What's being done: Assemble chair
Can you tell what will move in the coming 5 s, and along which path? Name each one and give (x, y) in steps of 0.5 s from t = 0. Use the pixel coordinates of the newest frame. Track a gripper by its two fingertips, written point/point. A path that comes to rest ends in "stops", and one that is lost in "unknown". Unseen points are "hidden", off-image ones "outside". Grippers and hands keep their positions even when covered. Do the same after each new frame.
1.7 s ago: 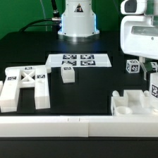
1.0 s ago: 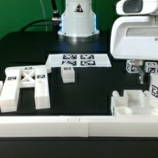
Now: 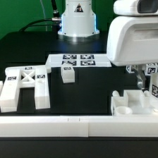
gripper: (147, 87)/outside (156, 86)/outside (154, 86)/outside (155, 86)/outside (156, 85)/outside outside outside (153, 82)/outside (149, 82)/outside (146, 83)/outside (146, 85)/outside

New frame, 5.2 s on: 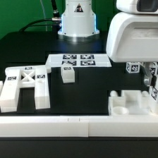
gripper: (151, 84)/outside (154, 84)/outside (154, 83)/outside (157, 83)/outside outside (148, 80)/outside (146, 83)/outside (146, 85)/outside (154, 85)/outside (154, 85)/outside (156, 84)/outside

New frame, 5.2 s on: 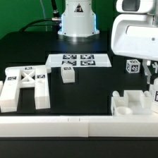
gripper: (157, 84)/outside outside outside outside (157, 81)/outside (151, 82)/outside (148, 84)/outside (147, 86)/outside (153, 87)/outside (157, 87)/outside (156, 86)/outside

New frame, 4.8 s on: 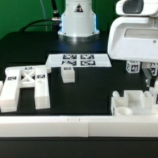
gripper: (156, 86)/outside (157, 85)/outside outside (157, 82)/outside (150, 82)/outside (150, 83)/outside (147, 85)/outside (146, 87)/outside (153, 87)/outside (155, 85)/outside (157, 84)/outside

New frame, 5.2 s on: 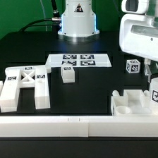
gripper: (157, 84)/outside outside outside (154, 80)/outside (148, 80)/outside (150, 77)/outside (143, 67)/outside (133, 66)/outside (107, 59)/(139, 58) (98, 60)/(127, 59) (76, 57)/(103, 57)

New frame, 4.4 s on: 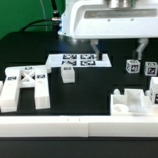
gripper: (104, 60)/(135, 59) (75, 57)/(102, 56) (61, 59)/(87, 59) (53, 60)/(78, 59) (57, 63)/(82, 60) (58, 63)/(83, 60) (53, 58)/(79, 57) (49, 61)/(73, 61) (48, 64)/(73, 62) (51, 65)/(75, 61) (52, 63)/(78, 60)

